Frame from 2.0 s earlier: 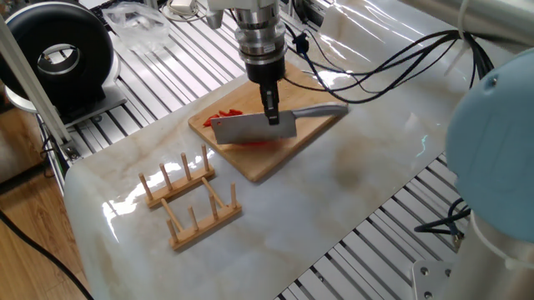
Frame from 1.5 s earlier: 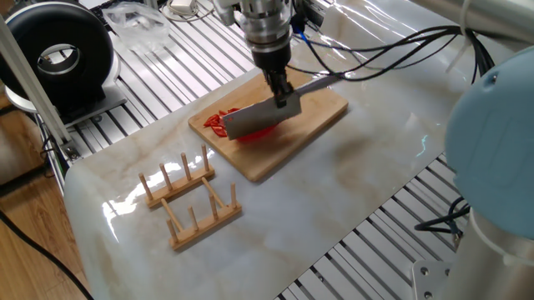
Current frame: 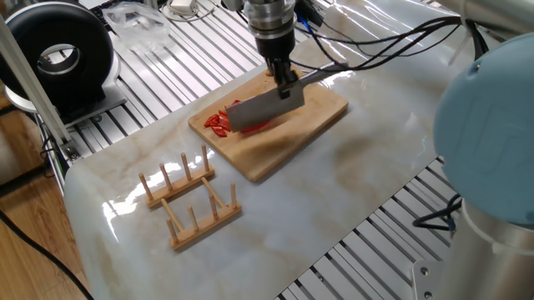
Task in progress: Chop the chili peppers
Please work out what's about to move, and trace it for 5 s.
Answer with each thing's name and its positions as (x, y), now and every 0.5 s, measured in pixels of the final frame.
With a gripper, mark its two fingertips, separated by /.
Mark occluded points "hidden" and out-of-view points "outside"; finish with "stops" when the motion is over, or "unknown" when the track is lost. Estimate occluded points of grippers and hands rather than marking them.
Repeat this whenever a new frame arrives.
steel cleaver: (278, 101) (269, 103) (268, 103) (272, 101) (272, 103) (270, 107) (272, 106) (277, 103) (282, 94) (286, 87) (290, 82)
large red chili pepper: (253, 122) (258, 121) (261, 120) (263, 119) (264, 119) (264, 119) (266, 119) (268, 117) (271, 112) (273, 108) (274, 103)
gripper: (284, 97)/(284, 97) (272, 101)/(272, 101) (274, 105)/(274, 105) (278, 103)/(278, 103) (280, 99)/(280, 99) (275, 106)/(275, 106) (277, 107)/(277, 107) (282, 102)/(282, 102) (287, 95)/(286, 94) (290, 88)/(290, 87) (295, 81)/(294, 80)

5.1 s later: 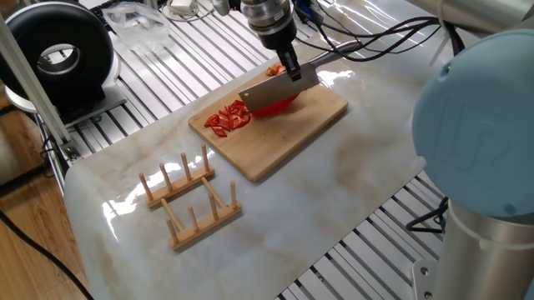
steel cleaver: (291, 81) (293, 77) (291, 73) (292, 76) (293, 81) (296, 81) (296, 79) (291, 79) (280, 80) (267, 81) (255, 84)
gripper: (296, 79)/(296, 79) (297, 74)/(297, 73) (294, 71)/(294, 70) (295, 75)/(295, 74) (296, 82)/(296, 82) (300, 80)/(300, 80) (299, 77)/(299, 77) (293, 81)/(293, 80) (282, 80)/(282, 80) (269, 82)/(269, 81) (258, 85)/(258, 85)

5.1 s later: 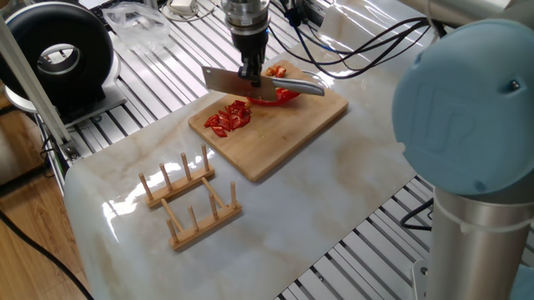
steel cleaver: (253, 85) (250, 88) (248, 89) (245, 91) (244, 94) (245, 97) (245, 101) (248, 104) (251, 107) stops
chopped red chili pieces: (227, 119) (227, 119) (227, 119) (227, 119) (228, 120) (228, 122) (228, 125) (229, 127) (230, 130) stops
gripper: (256, 86)/(256, 86) (253, 90)/(254, 90) (251, 91)/(252, 91) (249, 92)/(249, 91) (248, 96)/(248, 96) (249, 99)/(249, 98) (249, 103)/(249, 102) (251, 106)/(251, 106) (255, 109)/(255, 109) (258, 107)/(258, 107) (257, 104)/(258, 103)

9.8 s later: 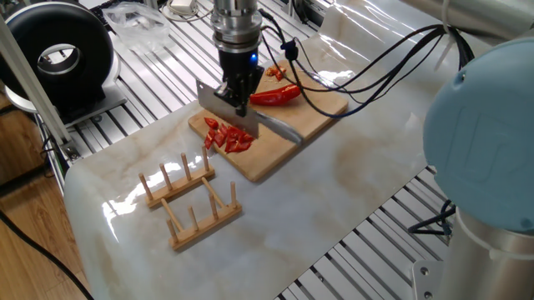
steel cleaver: (240, 114) (227, 123) (216, 131) (210, 138) (212, 140) (216, 137) (219, 132) (221, 129) (224, 125) (229, 118) (237, 108)
gripper: (243, 115)/(243, 114) (228, 121)/(228, 121) (213, 130)/(214, 130) (210, 137)/(210, 136) (211, 138)/(211, 138) (216, 135)/(216, 135) (220, 131)/(220, 130) (221, 129)/(222, 128) (225, 125)/(225, 125) (227, 124)/(227, 123) (234, 112)/(234, 112)

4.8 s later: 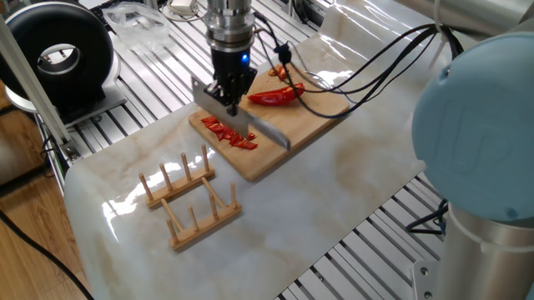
steel cleaver: (232, 114) (244, 98) (267, 77) (278, 73) (289, 69) (295, 66) (299, 66) (294, 71) (289, 79) (282, 83) (274, 87)
large red chili pepper: (276, 95) (276, 95) (276, 95) (276, 95) (276, 95) (276, 95) (276, 95) (276, 97) (275, 100) (271, 104) (270, 107)
gripper: (231, 115)/(231, 115) (249, 96)/(250, 96) (270, 79)/(270, 79) (280, 76)/(280, 75) (293, 69)/(293, 68) (298, 68)/(298, 67) (301, 67)/(301, 67) (296, 73)/(296, 73) (292, 79)/(292, 79) (286, 84)/(286, 84) (278, 87)/(278, 87)

